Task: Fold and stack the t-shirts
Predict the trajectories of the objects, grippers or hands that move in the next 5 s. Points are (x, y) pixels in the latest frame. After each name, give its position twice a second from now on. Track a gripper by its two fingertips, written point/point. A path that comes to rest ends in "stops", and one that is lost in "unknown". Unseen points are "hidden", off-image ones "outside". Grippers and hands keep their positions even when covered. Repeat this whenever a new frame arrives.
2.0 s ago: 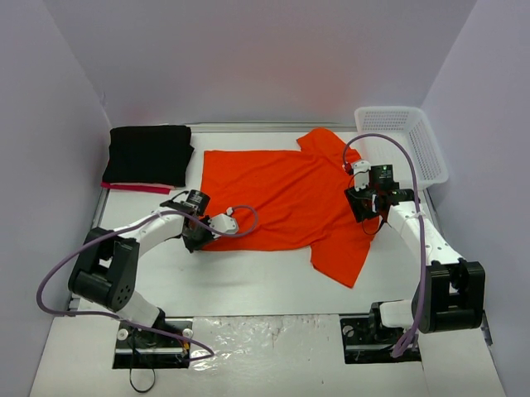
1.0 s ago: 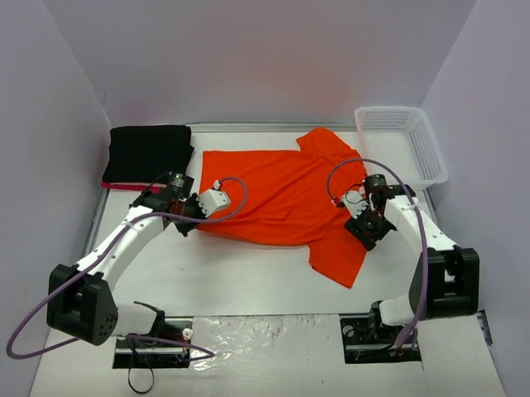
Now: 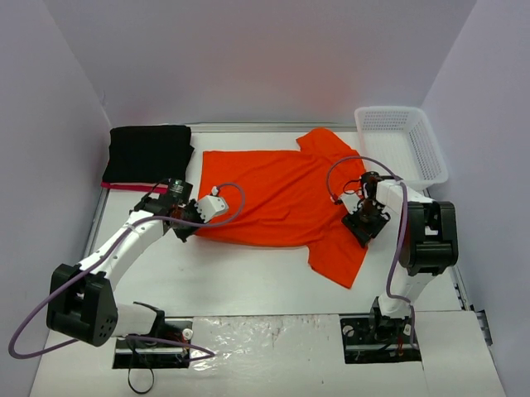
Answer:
robot's left gripper: (192, 233)/(192, 233) (190, 232)/(190, 232) (184, 231)/(184, 231) (182, 230)/(182, 230) (184, 227)/(184, 227) (187, 223)/(187, 223) (180, 206)/(185, 214) (172, 192)/(183, 203) (183, 173)/(196, 184) (185, 173)/(199, 182) (185, 166)/(201, 174)
robot's right gripper: (362, 248)/(370, 242) (373, 249)/(373, 249) (380, 246)/(380, 246) (382, 223)/(382, 223) (375, 216)/(375, 216) (369, 212)/(369, 212) (365, 208)/(371, 205) (366, 190)/(373, 187) (356, 171)/(363, 169) (350, 166)/(357, 163) (354, 166)/(363, 162)

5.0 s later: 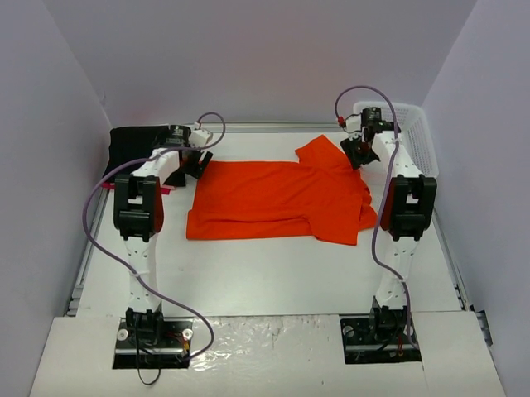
robot's left gripper: (185, 166)/(201, 174) (194, 165)/(205, 170) (200, 164)/(208, 169) (206, 168)/(206, 168) (204, 172)/(204, 172) (201, 177)/(201, 177) (203, 178)/(203, 178) (203, 178)/(203, 178) (204, 179)/(204, 179) (203, 181)/(203, 181) (201, 171)/(201, 171)
robot's right gripper: (353, 167)/(363, 163) (358, 140)/(369, 135) (332, 162)/(341, 156) (323, 160)/(333, 155) (319, 149)/(332, 145) (317, 147)/(333, 146) (322, 142)/(334, 142) (323, 143)/(330, 143) (324, 143)/(326, 143) (325, 143)/(325, 143) (332, 134)/(332, 134)

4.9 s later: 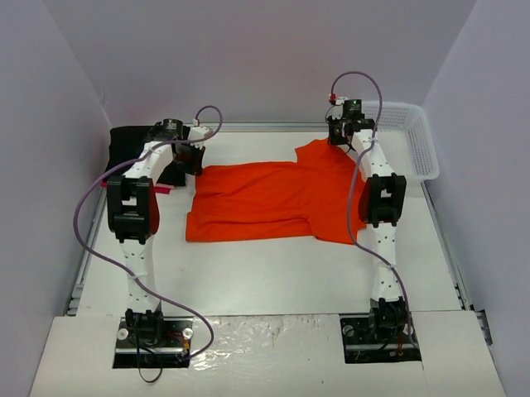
orange t-shirt: (285, 198) (283, 198) (278, 205) (278, 210) (279, 215) (280, 217) (281, 218) (280, 218) (279, 218) (270, 214) (249, 211)
robot's left gripper: (202, 174)/(202, 174) (199, 170)/(199, 170) (189, 180)/(189, 180) (191, 191)/(191, 191) (192, 199)/(192, 199) (190, 213)/(190, 213) (187, 227)/(188, 230) (184, 227)/(186, 230) (184, 217)/(185, 219) (182, 222)/(182, 222) (170, 219)/(171, 219)
robot's right gripper: (328, 141)/(328, 141) (340, 142)/(340, 142) (348, 156)/(348, 156) (357, 168)/(357, 168) (359, 179)/(359, 179) (357, 193)/(357, 193) (354, 204)/(356, 204) (351, 210)/(361, 207) (340, 221)/(346, 219) (331, 198)/(335, 197) (300, 168)/(310, 163)

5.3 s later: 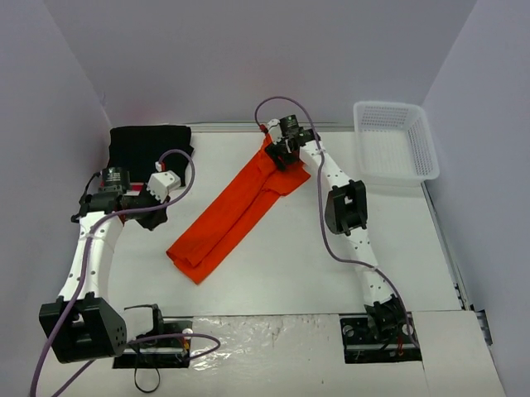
orange t-shirt: (238, 209) (238, 209) (238, 209) (238, 209) (243, 210) (259, 213) (272, 213) stops
robot's left gripper: (165, 220)/(166, 220) (161, 217)/(162, 217) (144, 213)/(145, 214) (140, 214)/(141, 214) (141, 216)/(142, 217) (147, 215)/(148, 216) (155, 217)/(158, 218) (155, 215)/(157, 216) (144, 214)/(146, 214) stops
robot's right gripper: (280, 166)/(292, 157) (288, 173)/(300, 163) (243, 201)/(249, 191) (218, 238)/(221, 231) (221, 243)/(222, 240) (257, 253)/(258, 250) (287, 245)/(290, 241) (276, 241)/(280, 231) (267, 287)/(268, 276) (263, 300)/(263, 289) (262, 301)/(262, 291)

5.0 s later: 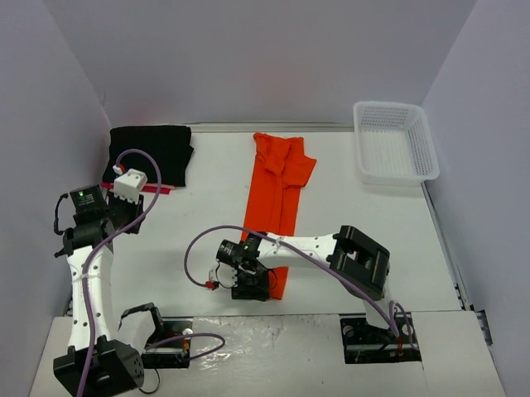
orange t-shirt: (272, 213) (272, 213) (274, 212) (276, 208) (276, 201) (277, 194) (277, 189) (277, 186) stops
robot's right gripper: (262, 301)/(262, 291) (262, 295)/(262, 291) (263, 291)/(263, 291) (269, 275)/(269, 275) (271, 263)/(271, 263) (275, 241)/(275, 241) (278, 214)/(278, 214) (281, 195)/(281, 195) (283, 187)/(283, 187) (282, 191)/(285, 183) (284, 183)/(289, 173)

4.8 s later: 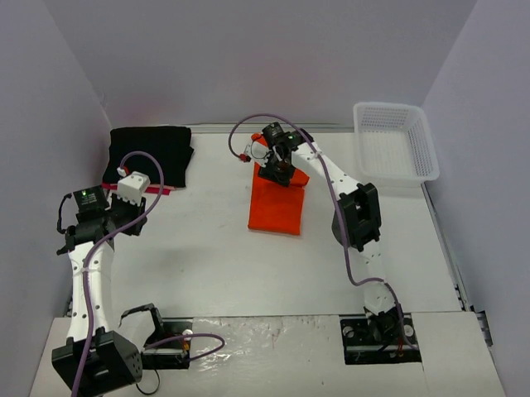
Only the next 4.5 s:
orange t-shirt: (277, 183) (277, 183) (277, 183) (277, 183) (277, 185) (274, 211) (270, 222) stops
robot's right gripper: (281, 184)/(285, 175) (281, 215)/(285, 204) (278, 234)/(281, 224) (276, 238)/(279, 228) (279, 234)/(279, 233) (272, 261)/(272, 261) (272, 236)/(272, 236) (277, 207)/(277, 206) (272, 207)/(272, 206) (264, 230)/(264, 229)

